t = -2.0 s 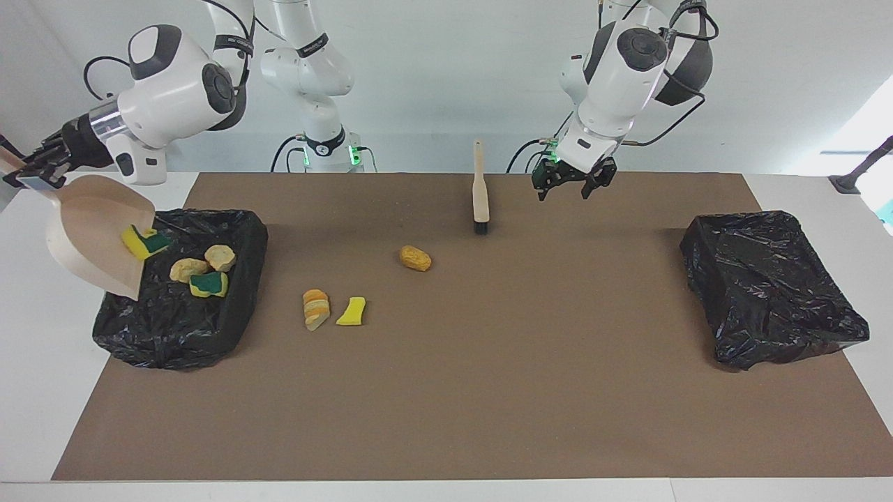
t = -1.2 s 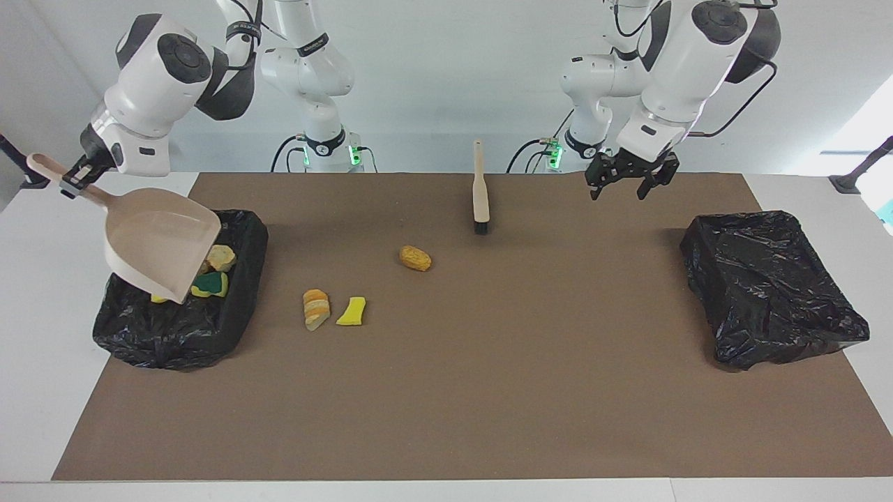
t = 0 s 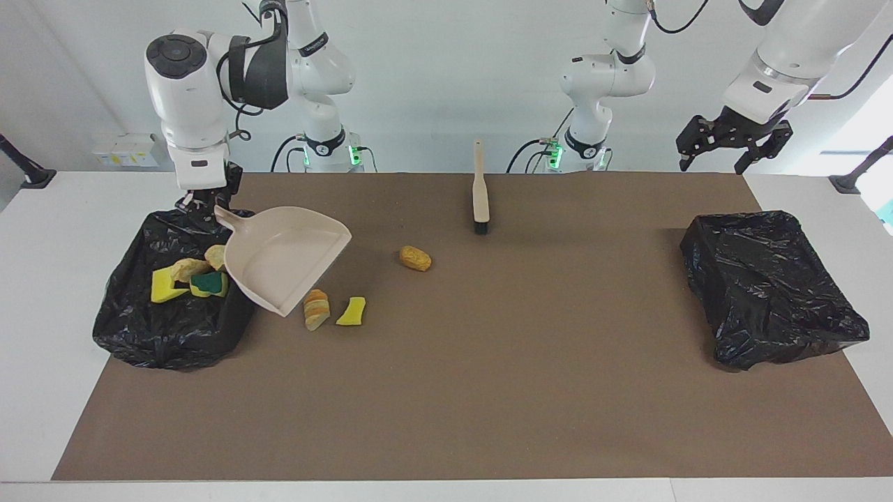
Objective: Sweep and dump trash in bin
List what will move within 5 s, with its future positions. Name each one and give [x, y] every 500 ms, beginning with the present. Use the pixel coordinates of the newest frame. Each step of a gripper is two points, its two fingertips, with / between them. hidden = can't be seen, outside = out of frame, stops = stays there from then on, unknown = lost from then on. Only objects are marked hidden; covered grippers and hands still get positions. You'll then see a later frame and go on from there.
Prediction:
beige dustpan: [282, 255] [287, 275] [353, 290] [405, 297] [476, 319] [476, 333] stops
robot's left gripper: [685, 166]/[736, 169] [684, 161]/[736, 164] [685, 161]/[737, 164] [686, 161]/[738, 164] [684, 161]/[737, 165] [683, 161]/[736, 165] [682, 161]/[734, 165] [682, 161]/[734, 165] [682, 161]/[734, 165] [670, 170]/[722, 175] [603, 193]/[652, 197]
robot's right gripper: [215, 223]/[226, 214] [260, 218]/[274, 214] [339, 228]/[353, 226] [420, 237]/[433, 237] [476, 261]/[488, 262] [473, 275]/[492, 276] [467, 265]/[505, 261] [463, 225]/[501, 222] [460, 191]/[497, 191] [460, 169]/[494, 168] [459, 164]/[490, 163]

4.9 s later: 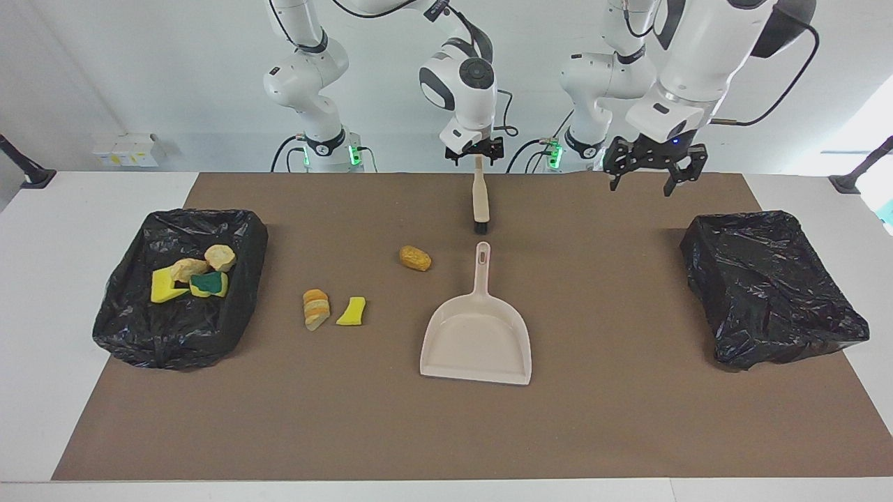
beige dustpan: [476, 332] [476, 332] [476, 332] [476, 332] [476, 332] [476, 332] [481, 334] [490, 322] [500, 310] [507, 279] [505, 276]
beige hand brush: [480, 190] [480, 190] [480, 190] [466, 189] [428, 186] [385, 201] [343, 233] [289, 275] [285, 290] [345, 282] [381, 269]
striped bread chunk: [317, 310] [317, 310] [317, 310] [317, 310] [317, 310] [317, 310] [317, 310] [317, 310] [317, 310] [363, 296] [398, 286]
yellow sponge piece: [352, 311] [352, 311] [352, 311] [352, 311] [352, 311] [352, 311] [352, 311] [352, 311] [352, 311] [375, 307] [407, 300]
robot's left gripper: [616, 187]/[665, 192] [542, 232]/[587, 236] [490, 265]/[530, 270] [469, 274]/[507, 277] [462, 269]/[499, 273] [472, 272]/[486, 273] [487, 272]/[500, 274] [527, 263]/[538, 270] [561, 255]/[568, 266] stops
robot's right gripper: [459, 164]/[490, 164] [465, 167]/[492, 167] [475, 169]/[483, 169] [466, 166]/[475, 166] [430, 151]/[439, 152] [387, 164]/[396, 165] [336, 197]/[346, 197] [278, 240]/[289, 239] [289, 258]/[299, 257] [337, 248]/[347, 246] [375, 236]/[384, 236]

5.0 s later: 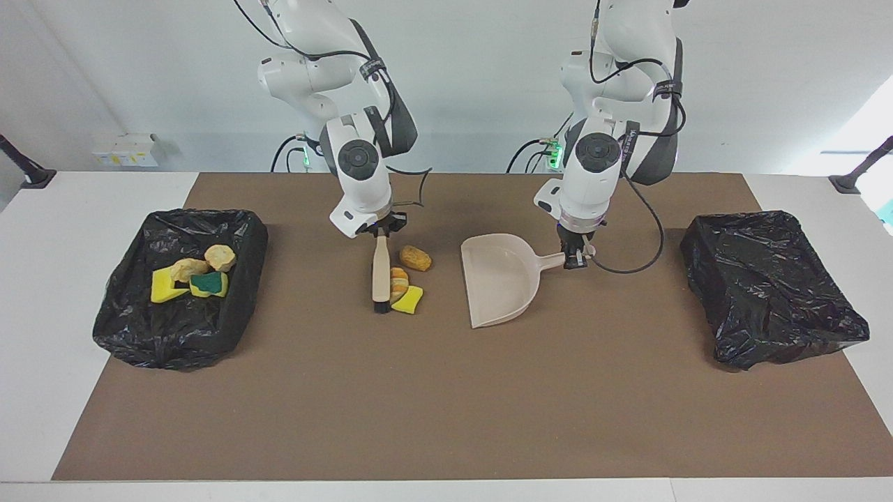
beige hand brush: [381, 269] [417, 258] [451, 252] [487, 246] [493, 242] [406, 264] [433, 265] [465, 265] [463, 261] [433, 277] [445, 288]
striped bread chunk: [398, 286] [434, 273] [457, 277] [464, 285] [465, 283] [465, 287] [472, 289] [480, 291] [489, 289] stops
yellow sponge piece: [407, 300] [445, 293] [457, 297] [451, 303] [451, 304] [451, 304] [453, 303] [456, 301] [457, 299] [458, 296] [464, 293]
small brown bread roll: [414, 258] [440, 251] [463, 251] [482, 257] [485, 259] [486, 261] [485, 261] [484, 261] [490, 260] stops
robot's right gripper: [375, 236]/[384, 236] [411, 224]/[420, 224] [455, 217]/[464, 217] [493, 218]/[503, 217] [474, 207]/[484, 208] [408, 222]/[418, 222] [429, 233]/[438, 233] [462, 230]/[471, 230] [463, 223]/[473, 223] [424, 241]/[434, 240] [442, 254]/[452, 253]

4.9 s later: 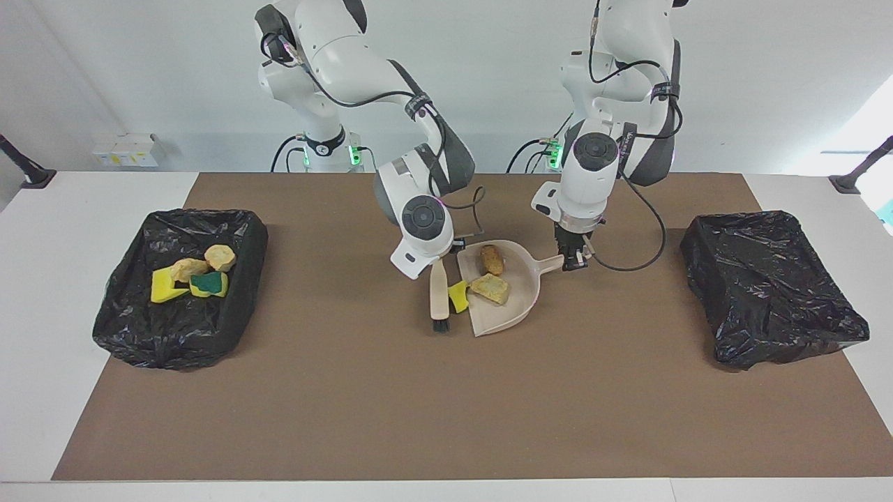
beige dustpan: [504, 283] [504, 283] [504, 283] [514, 285] [544, 288] [609, 284] [682, 273] [746, 256] [799, 252] [820, 256] [835, 249]
beige hand brush: [438, 290] [462, 283] [472, 279] [460, 253] [458, 214] [470, 202] [477, 204] stops
striped bread chunk: [488, 289] [504, 287] [513, 286] [525, 287] [556, 293] [622, 288] [697, 274] [761, 255] [800, 254] [793, 263] [780, 278]
yellow sponge piece: [458, 296] [481, 287] [492, 283] [502, 285] [532, 288] [596, 284] [669, 272] [733, 256] [772, 255] [763, 267] [751, 271]
small brown bread roll: [493, 259] [495, 259] [498, 259] [511, 259] [542, 263] [604, 258] [671, 244] [730, 228] [767, 227] [774, 235] [764, 243]
robot's left gripper: [562, 259]/[566, 270] [562, 259]/[566, 270] [562, 259]/[567, 269] [569, 262]/[573, 273] [608, 272]/[611, 283] [686, 268]/[691, 280] [779, 237]/[788, 249] [837, 215]/[848, 226] [890, 204]/outside outside outside
robot's right gripper: [434, 254]/[443, 254] [475, 243]/[484, 241] [458, 243]/[467, 242] [447, 216]/[456, 215] [450, 175]/[460, 175] [464, 172]/[473, 172] [471, 181]/[480, 181] [468, 179]/[486, 179] [462, 179]/[496, 176] [421, 200]/[459, 189] [344, 201]/[387, 189]

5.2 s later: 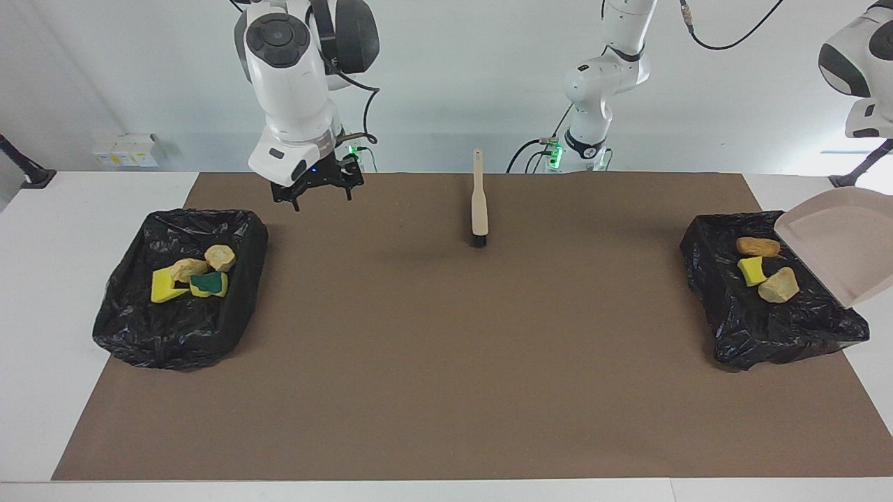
beige dustpan: [846, 243] [847, 231] [803, 250] [695, 279] [622, 305] [560, 323] [513, 330] [490, 332] [475, 334] stops
robot's left gripper: outside outside [837, 197]/[851, 207] [758, 223]/[771, 232] [658, 241]/[671, 248] [574, 253]/[587, 257] [518, 263]/[531, 266] [493, 266]/[505, 269] [473, 268]/[486, 270] [477, 275]/[489, 276] [477, 272]/[498, 275]
robot's right gripper: [302, 207]/[350, 197] [234, 211]/[286, 204] [177, 204]/[231, 203] [202, 187]/[254, 188] [212, 182]/[263, 183] stops

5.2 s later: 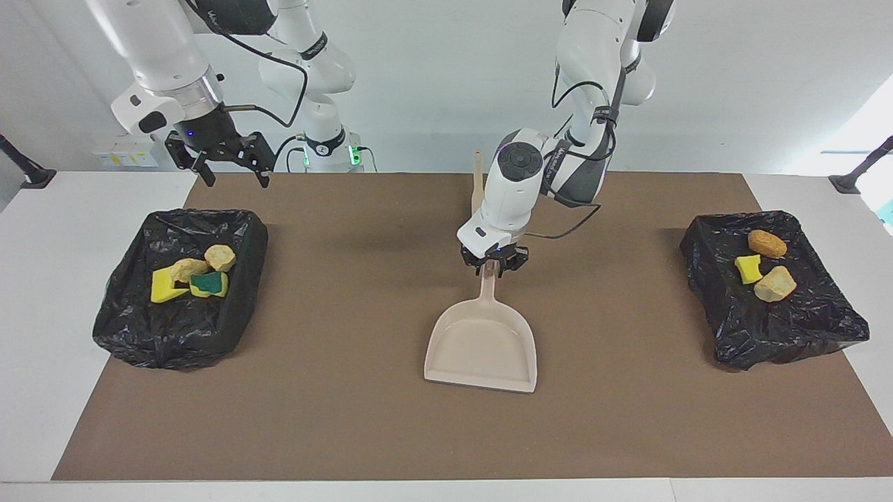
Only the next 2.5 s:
robot's left gripper: [483, 269]/[510, 272] [542, 263]/[584, 265] [627, 220]/[672, 223] [664, 166]/[711, 166] [671, 160]/[719, 161] [676, 162]/[725, 163]

